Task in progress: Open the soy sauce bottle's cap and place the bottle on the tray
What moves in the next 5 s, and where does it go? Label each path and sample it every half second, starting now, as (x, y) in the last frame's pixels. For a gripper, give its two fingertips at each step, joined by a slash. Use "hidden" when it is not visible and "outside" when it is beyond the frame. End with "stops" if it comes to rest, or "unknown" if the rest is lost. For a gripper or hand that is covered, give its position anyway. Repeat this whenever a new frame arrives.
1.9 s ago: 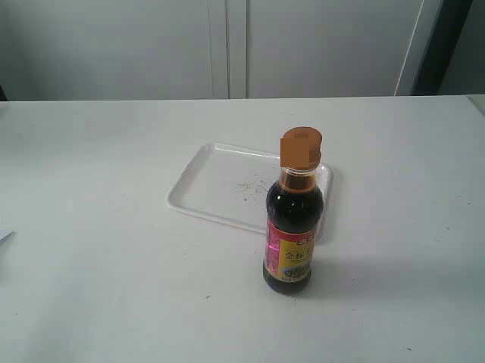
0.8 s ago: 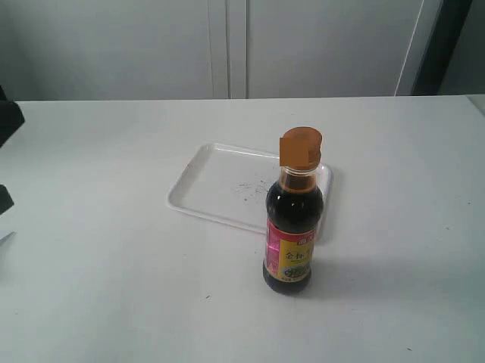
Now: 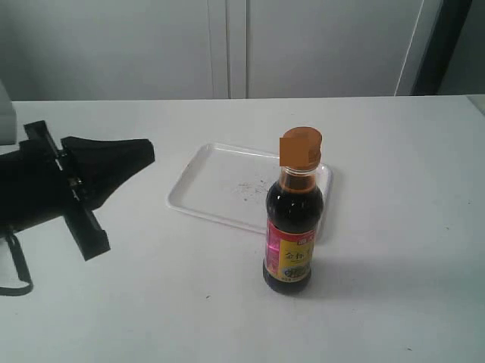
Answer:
robot's left gripper: (155, 148)/(156, 150) (179, 155)/(213, 202) (218, 164)/(251, 218) (251, 128)/(288, 174) (279, 128)/(317, 184) (291, 156)/(329, 207) (298, 184)/(334, 236) (291, 206)/(325, 259) (295, 199)/(330, 249) (301, 213)/(324, 250) (301, 213)/(324, 251)

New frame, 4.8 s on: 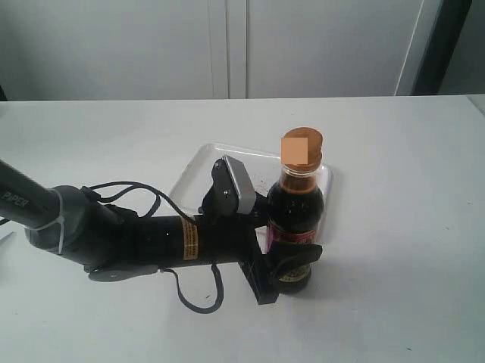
robot's right gripper: outside outside outside outside (419, 70)/(419, 69) (384, 110)/(384, 110) (353, 124)/(353, 124) (334, 132)/(334, 132) (315, 141)/(315, 141) (312, 137)/(312, 137) (307, 139)/(307, 139)

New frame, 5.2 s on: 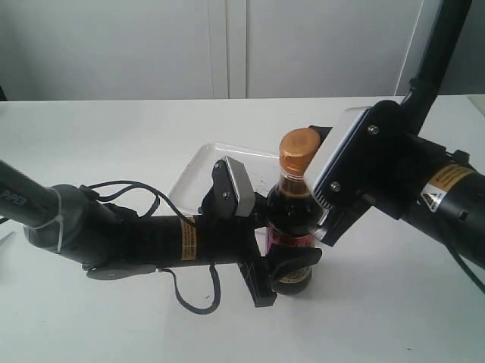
soy sauce bottle with orange flip cap: (294, 216) (294, 214) (294, 215) (294, 215) (294, 215) (291, 203) (290, 147) (247, 113) (236, 115) (237, 122) (242, 129)
robot's left gripper: (303, 217)/(325, 257) (303, 217)/(325, 257) (303, 216)/(325, 256) (303, 217)/(325, 256) (303, 216)/(325, 256) (300, 210)/(322, 251) (290, 159)/(319, 192) (240, 106)/(272, 124) (240, 113)/(272, 128) (240, 121)/(271, 133) (246, 130)/(278, 144)
robot's right gripper: (308, 133)/(308, 133) (299, 132)/(299, 131) (291, 85)/(291, 85) (343, 87)/(343, 86) (388, 108)/(388, 108) (399, 135)/(399, 135) (402, 160)/(402, 160) stops

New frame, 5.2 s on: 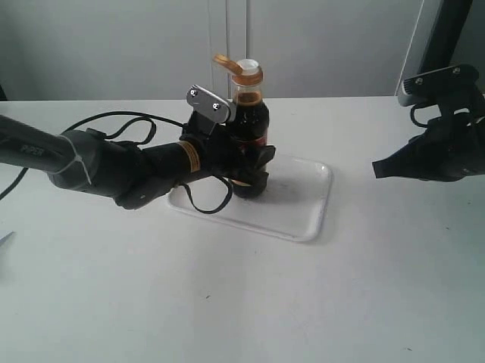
robot's left gripper: (247, 131)/(279, 145) (249, 135)/(280, 150) (250, 135)/(281, 149) (240, 112)/(287, 133) (238, 90)/(288, 110) (234, 57)/(289, 78) (229, 28)/(281, 45) (161, 21)/(164, 22) (71, 75)/(74, 76) (54, 103)/(57, 104) (33, 136)/(36, 137)
robot's right gripper: (400, 162)/(400, 162) (400, 163)/(400, 163) (400, 163)/(400, 163) (400, 163)/(400, 163) (399, 164)/(399, 164) (399, 164)/(399, 164) (399, 164)/(399, 164) (400, 161)/(400, 161) (379, 150)/(379, 150) (380, 116)/(380, 116) (418, 147)/(418, 147)

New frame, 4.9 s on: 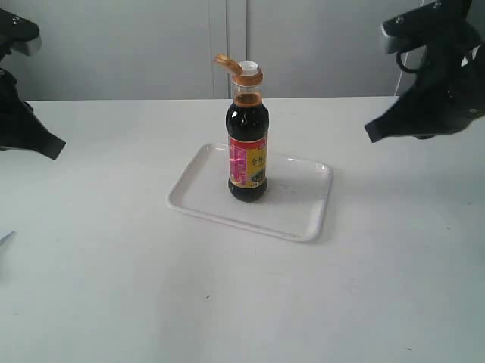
robot's left gripper: (38, 132)/(41, 133) (15, 146)/(18, 147) outside outside outside outside outside outside outside outside outside
robot's right gripper: (393, 131)/(393, 131) (458, 146)/(458, 146) outside outside outside stops

